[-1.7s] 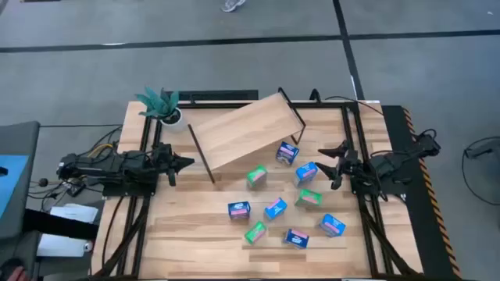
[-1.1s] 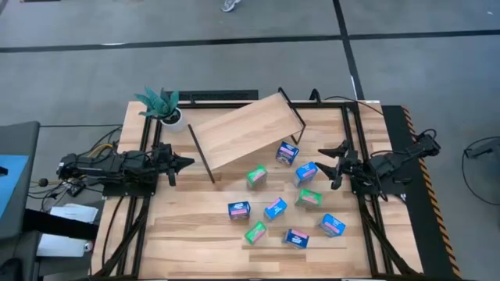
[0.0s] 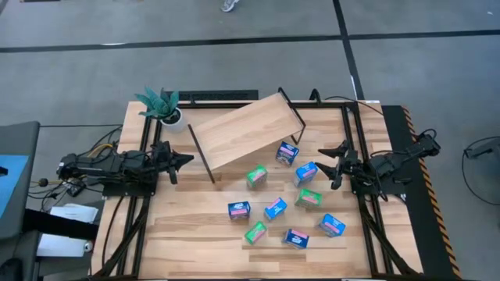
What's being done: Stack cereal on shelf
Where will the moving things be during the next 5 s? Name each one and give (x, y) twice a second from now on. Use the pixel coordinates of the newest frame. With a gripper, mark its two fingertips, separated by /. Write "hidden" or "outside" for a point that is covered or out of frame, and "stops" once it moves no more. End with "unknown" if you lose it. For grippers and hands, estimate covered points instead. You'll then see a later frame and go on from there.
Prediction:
robot's left gripper: (193, 158)/(193, 158) (192, 153)/(192, 153) (186, 140)/(186, 140) (163, 122)/(161, 122) (169, 112)/(162, 116) (165, 103)/(156, 109) (167, 103)/(159, 109) (171, 106)/(165, 112) (175, 109)/(170, 115) (178, 112)/(175, 119) (178, 112)/(175, 119)
robot's right gripper: (314, 162)/(318, 149) (314, 158)/(320, 145) (318, 154)/(320, 145) (336, 132)/(337, 124) (340, 116)/(348, 103) (336, 118)/(343, 105) (327, 143)/(330, 126) (315, 144)/(320, 128) (301, 160)/(304, 146) (295, 162)/(300, 144) (287, 160)/(293, 143)

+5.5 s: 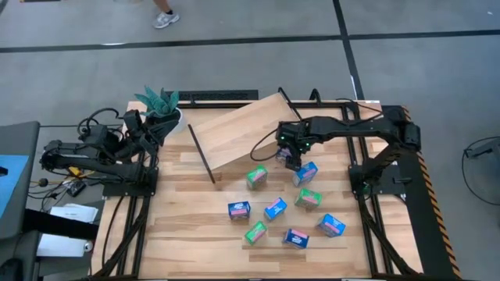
dark blue cereal box: (287, 154) (287, 154) (287, 154) (287, 154) (287, 153) (287, 154) (280, 154) (261, 152) (235, 149) (227, 133) (224, 127)
robot's right gripper: (288, 161)/(293, 146) (290, 158)/(295, 145) (292, 155)/(299, 141) (289, 156)/(296, 143) (291, 155)/(296, 146) (292, 157)/(294, 151) (294, 159)/(295, 152) (270, 145)/(269, 136) (244, 147)/(241, 138) (233, 128)/(230, 120) (233, 125)/(229, 117)

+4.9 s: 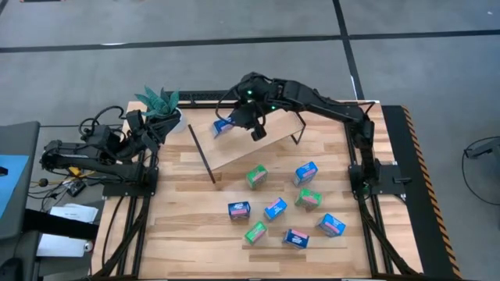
dark blue cereal box: (225, 126) (221, 129) (221, 128) (221, 126) (220, 124) (220, 123) (220, 123) (218, 122) stops
robot's right gripper: (234, 125)/(230, 117) (232, 128)/(229, 120) (231, 128)/(226, 119) (231, 127)/(226, 115) (232, 123)/(227, 111) (241, 120)/(239, 109) (236, 121)/(236, 120) (231, 122)/(230, 121) (227, 115)/(227, 114) (245, 112)/(245, 109) (294, 150)/(292, 136)

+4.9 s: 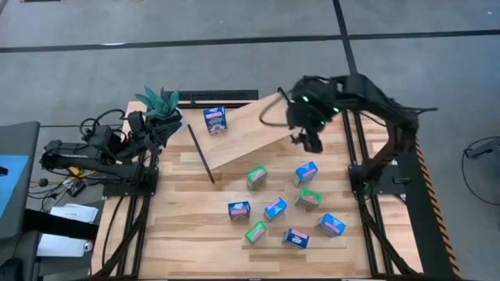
robot's right gripper: (292, 144)/(289, 130) (304, 199)/(304, 184) (305, 242)/(310, 222) (299, 249)/(307, 227) (309, 241)/(312, 219) (302, 249)/(304, 227) (293, 246)/(298, 225) (296, 249)/(303, 230) (300, 249)/(306, 230) (301, 249)/(305, 233) (301, 248)/(305, 234)

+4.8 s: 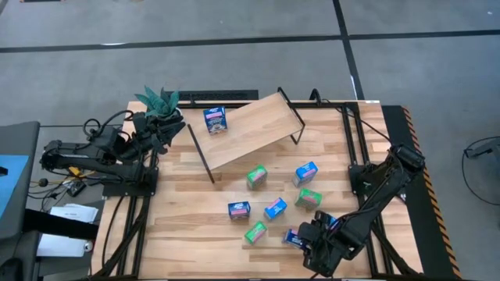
dark blue cereal box: (296, 239) (297, 238) (295, 220) (281, 177) (251, 148) (228, 144) (228, 144) (228, 144) (228, 143) stops
light blue cereal box: (275, 209) (275, 209) (273, 208) (268, 203) (265, 199) stops
robot's right gripper: (301, 249)/(305, 233) (302, 247)/(304, 236) (304, 234)/(306, 223) (295, 179)/(296, 169) (264, 152)/(262, 140) (240, 146)/(235, 135) (239, 143)/(234, 133) (239, 146)/(233, 134) (237, 145)/(232, 131) (235, 142)/(229, 126) (245, 149)/(240, 135)

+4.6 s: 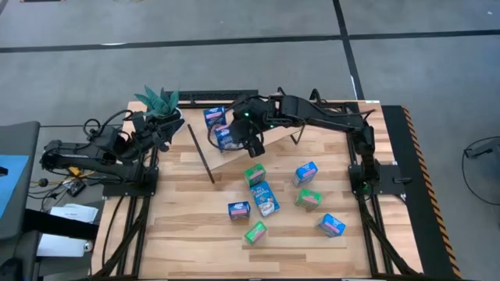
robot's left gripper: (180, 113)/(183, 119) (180, 113)/(183, 119) (179, 112)/(182, 117) (178, 111)/(182, 116) (177, 110)/(181, 115) (177, 110)/(181, 115) (178, 111)/(183, 118) (181, 114)/(186, 121) (184, 119)/(188, 126) stops
robot's right gripper: (236, 142)/(231, 126) (245, 150)/(241, 140) (238, 158)/(238, 157) (236, 145)/(236, 144) (231, 143)/(231, 142) (233, 142)/(232, 141) (255, 170)/(252, 163) (248, 198)/(246, 184) (247, 216)/(243, 201) (244, 221)/(241, 206) (241, 215)/(238, 201)

